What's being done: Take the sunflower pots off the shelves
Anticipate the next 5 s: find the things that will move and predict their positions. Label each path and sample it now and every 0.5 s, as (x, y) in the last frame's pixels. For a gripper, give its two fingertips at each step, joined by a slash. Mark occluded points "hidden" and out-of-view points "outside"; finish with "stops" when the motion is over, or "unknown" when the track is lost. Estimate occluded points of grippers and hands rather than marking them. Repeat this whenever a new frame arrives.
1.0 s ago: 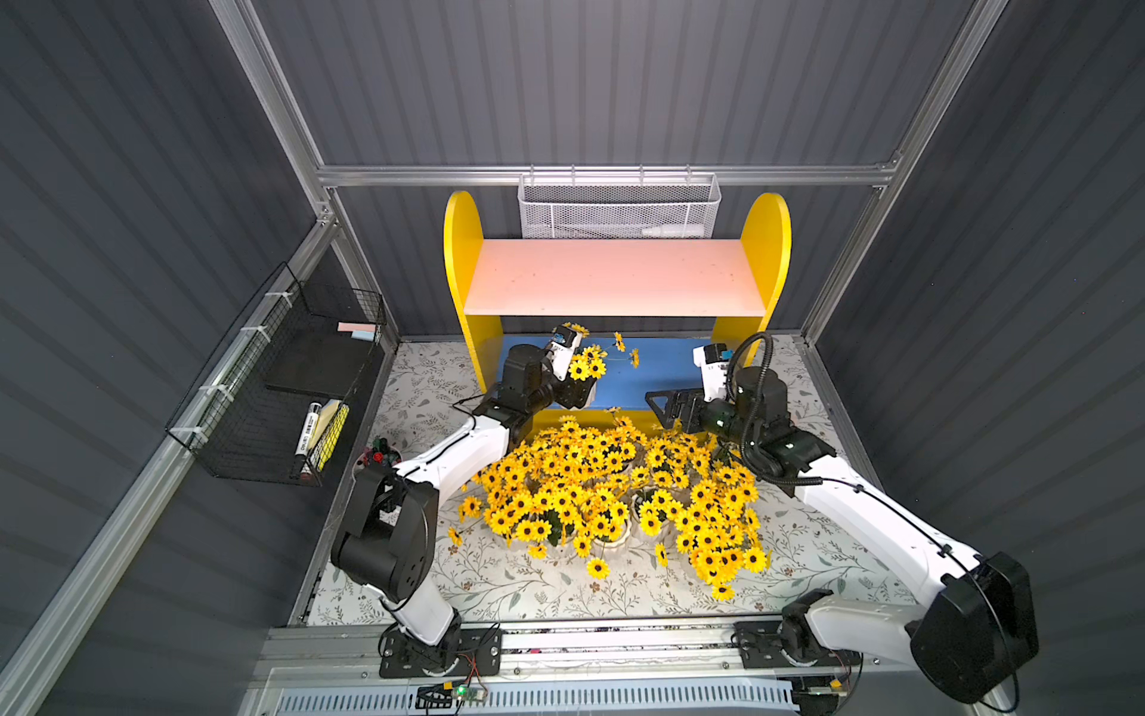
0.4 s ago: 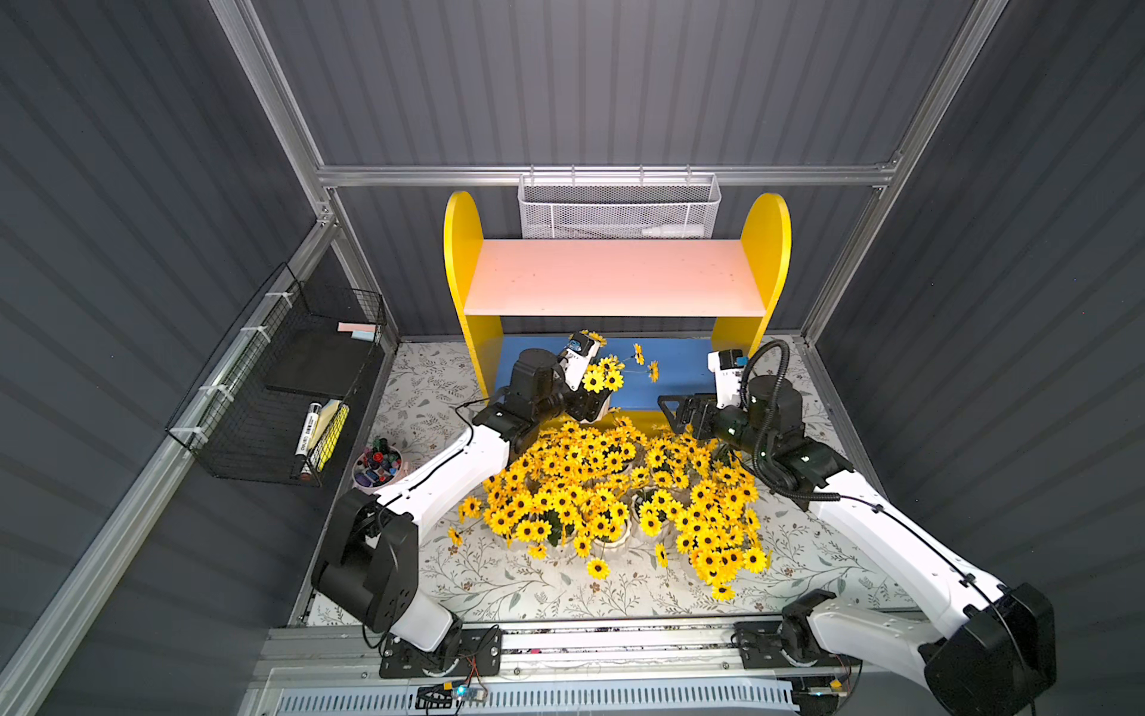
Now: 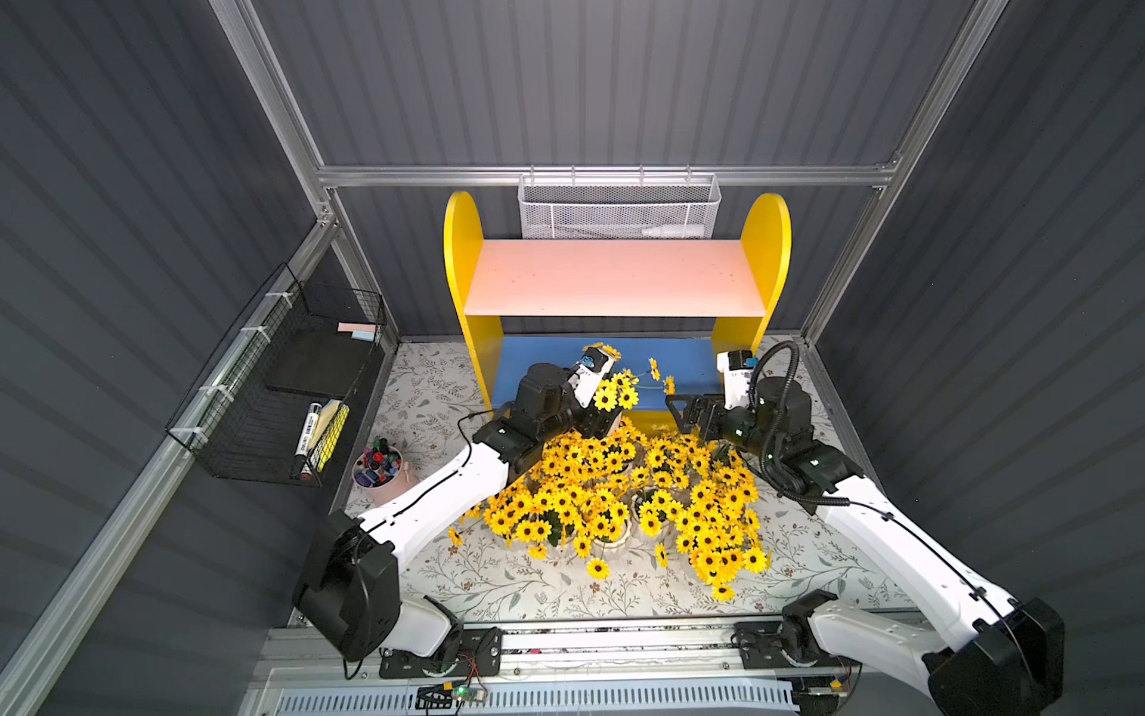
sunflower pot: (615, 399) (637, 444) (656, 520) (671, 579) (668, 570) (666, 562) stops
robot's left gripper: (596, 382)/(627, 405) (627, 411)/(658, 449) (658, 520)/(682, 569) (646, 542)/(674, 585) (642, 539)/(670, 575) (644, 534)/(674, 567) (648, 524)/(686, 564) (617, 508)/(657, 551) (582, 425)/(630, 474) (474, 364)/(526, 387) (418, 402)/(464, 398)
robot's right gripper: (669, 396)/(704, 394) (704, 396)/(740, 403) (716, 399)/(753, 407) (720, 400)/(757, 409) (721, 400)/(758, 408) (722, 400)/(760, 408) (724, 403)/(761, 410) (723, 409)/(760, 416) (748, 388)/(788, 394) (789, 393)/(834, 405) (794, 403)/(835, 419)

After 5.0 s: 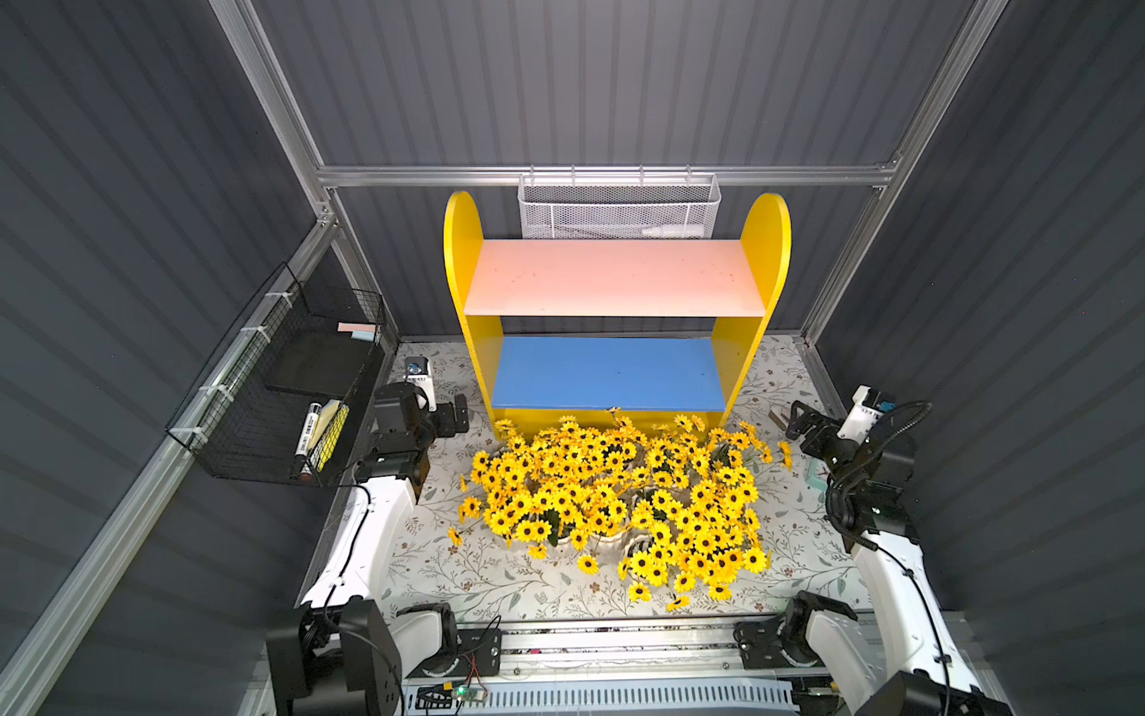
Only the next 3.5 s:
robot's left gripper: (418, 402)/(464, 399) (430, 443)/(472, 438) (438, 442)/(479, 437) (450, 440)/(490, 439) stops
robot's right gripper: (794, 403)/(835, 419) (763, 411)/(799, 419) (760, 410)/(796, 414) (746, 422)/(781, 425) (740, 423)/(775, 424) (726, 427)/(764, 427) (741, 423)/(782, 428) (743, 422)/(785, 428)

